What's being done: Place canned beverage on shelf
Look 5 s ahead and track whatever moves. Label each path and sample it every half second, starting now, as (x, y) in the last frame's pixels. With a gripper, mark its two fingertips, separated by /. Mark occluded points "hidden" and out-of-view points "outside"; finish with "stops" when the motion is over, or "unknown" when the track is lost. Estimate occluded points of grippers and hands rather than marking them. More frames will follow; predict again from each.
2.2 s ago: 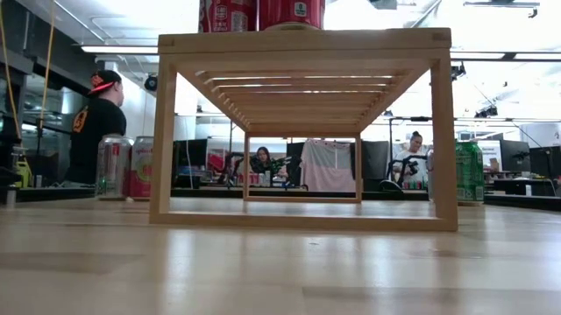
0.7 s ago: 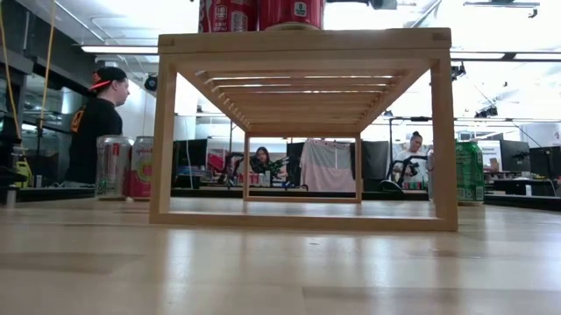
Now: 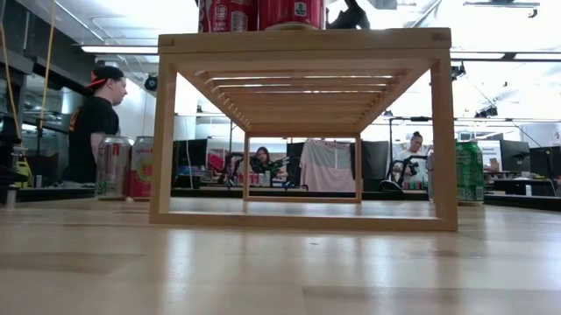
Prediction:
red soda can: (311, 42) (311, 42) (319, 40) (354, 16) (377, 11) stops
robot's left gripper: (307, 34)/(315, 32) (307, 33)/(315, 32) (305, 29)/(314, 28) outside outside outside outside outside outside outside outside
robot's right gripper: (292, 15)/(315, 43) (297, 21)/(315, 42) (306, 26)/(325, 46) outside/(356, 19) outside outside/(364, 6) outside/(360, 12) outside/(354, 13) outside outside outside

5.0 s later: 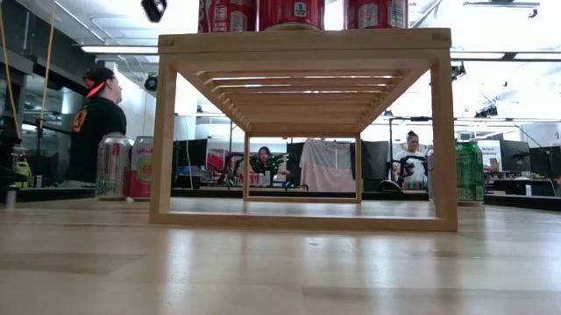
robot's left gripper: outside outside (186, 8)/(186, 8) outside outside outside outside outside outside outside outside

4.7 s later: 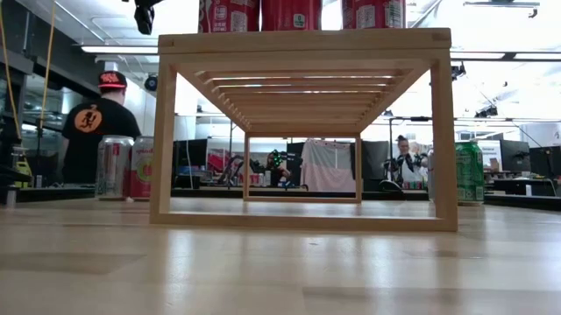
green soda can: (467, 173) (467, 173) (467, 173) (467, 173) (467, 173) (465, 173) (439, 65) hidden (328, 10) (323, 18) (322, 22)
robot's right gripper: outside outside (407, 34)/(416, 44) (436, 126)/(469, 119) (443, 155)/(480, 150) (440, 170)/(469, 166) (415, 83)/(427, 92) outside outside/(339, 17) (332, 25)/(324, 46) (326, 14)/(319, 39)

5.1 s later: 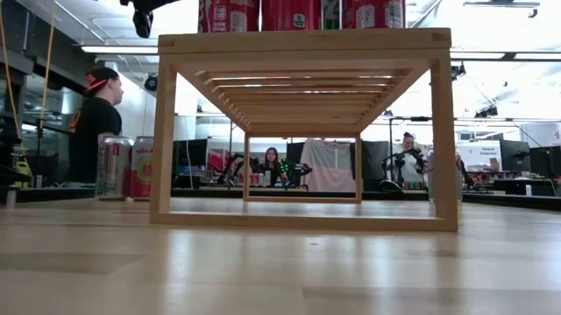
green soda can: (323, 23) (323, 23) (323, 23) (323, 23) (323, 23) (319, 23) (317, 23) (316, 23) (310, 23) hidden hidden
robot's right gripper: outside/(313, 26) outside/(354, 5) (367, 43)/(367, 44) (348, 56)/(348, 56) (329, 52)/(329, 52) (336, 22)/(336, 22) (373, 33)/(373, 33) (351, 27)/(351, 27) (340, 13)/(340, 13) (315, 13)/(315, 13) (303, 10)/(303, 10)

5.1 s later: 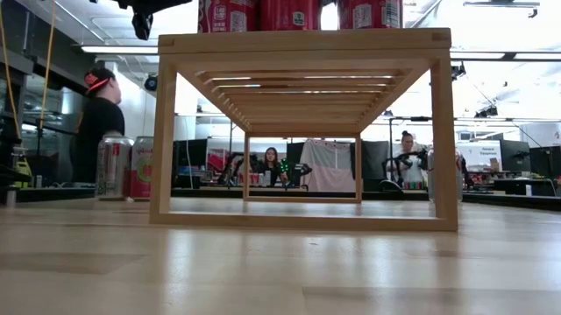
red soda can: (371, 14) (371, 14) (371, 14) (371, 14) (371, 14) (366, 14) (359, 14) (355, 14) stops
robot's left gripper: outside outside outside outside (193, 4)/(193, 3) (193, 8)/(194, 8) (193, 8)/(194, 8) (192, 5)/(192, 5) outside stops
robot's right gripper: (309, 15)/(309, 15) (305, 34)/(305, 34) (288, 36)/(288, 36) (282, 32)/(282, 32) outside outside (399, 8)/(399, 8) (414, 4)/(414, 4) outside outside (374, 2)/(374, 2)

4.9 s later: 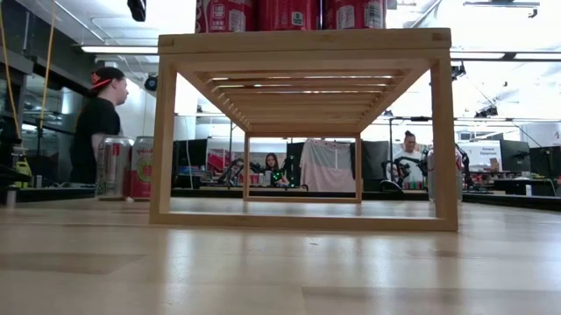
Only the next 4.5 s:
robot's left gripper: outside outside (191, 31)/(195, 21) (174, 67)/(190, 48) (134, 97)/(160, 89) (101, 120)/(131, 123) (102, 139)/(133, 142) (101, 152)/(132, 155) (102, 160)/(127, 163) (103, 146)/(124, 149)
robot's right gripper: (376, 2)/(376, 2) outside (351, 1)/(351, 1) (350, 9)/(350, 9) (351, 19)/(351, 20) (349, 27)/(349, 27) (352, 36)/(352, 37) stops

